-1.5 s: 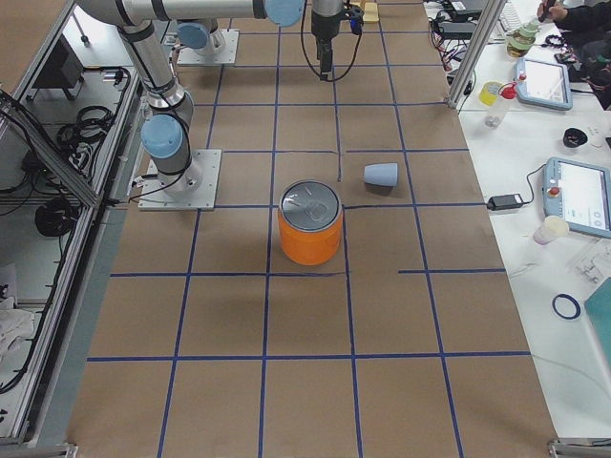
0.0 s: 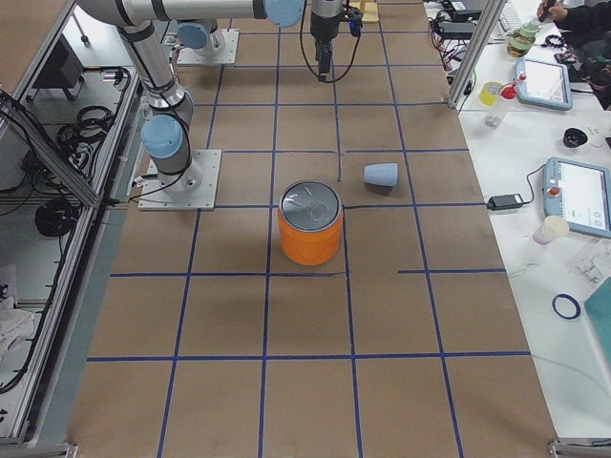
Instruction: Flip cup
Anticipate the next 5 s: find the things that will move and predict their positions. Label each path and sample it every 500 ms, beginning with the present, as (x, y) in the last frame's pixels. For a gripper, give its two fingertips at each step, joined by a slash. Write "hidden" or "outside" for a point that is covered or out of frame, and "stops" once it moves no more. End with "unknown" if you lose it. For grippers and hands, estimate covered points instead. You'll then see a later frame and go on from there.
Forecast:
light blue cup: (381, 175) (381, 175) (381, 175) (381, 175) (381, 175) (381, 175) (381, 175) (381, 175) (379, 152) (376, 124) (373, 97)
robot's right gripper: (319, 62)/(322, 81) (322, 64)/(324, 83) (342, 86)/(342, 106) (366, 117)/(367, 137) (375, 144)/(376, 163) (376, 159)/(375, 178) (378, 168)/(377, 186) (380, 170)/(380, 186) (382, 158)/(386, 173) (376, 121)/(388, 134) (367, 95)/(383, 101)

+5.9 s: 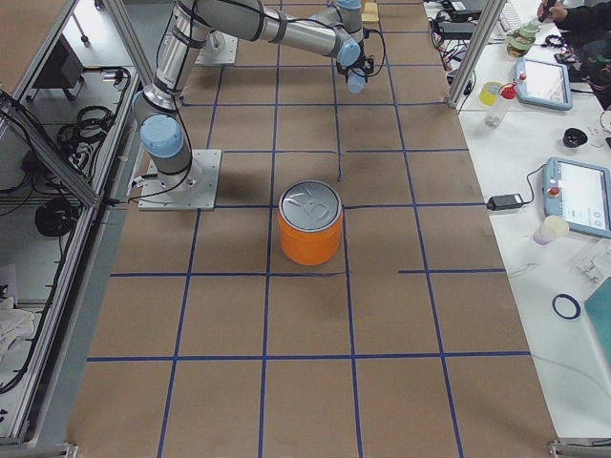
light blue cup: (356, 80) (349, 79) (343, 78) stops
robot's left gripper: outside outside outside outside outside outside outside/(329, 3) (334, 31)/(336, 31) (342, 51)/(345, 49) (342, 60)/(345, 58) (340, 66)/(343, 62)
robot's right gripper: (345, 82)/(363, 82) (337, 83)/(354, 82) (334, 82)/(351, 80) (331, 81)/(351, 79) (337, 70)/(359, 69) (342, 84)/(357, 96) (344, 97)/(346, 115) (336, 76)/(333, 95) (324, 62)/(321, 81) stops

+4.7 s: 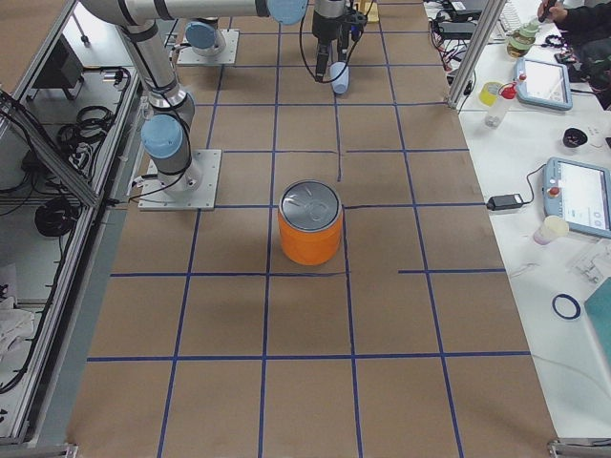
light blue cup: (340, 77) (340, 78) (341, 78) (341, 78) (344, 69) (348, 59) (358, 41) (367, 25) (365, 31) (364, 37) (365, 39)
robot's left gripper: (340, 63)/(344, 61) (339, 67)/(343, 63) (339, 71)/(343, 66) (343, 72)/(344, 70) (345, 68)/(346, 67) (351, 54)/(351, 54) (361, 31)/(361, 32) (369, 25)/(370, 26) (368, 33)/(368, 34) (366, 37)/(366, 37) (366, 26)/(367, 33)

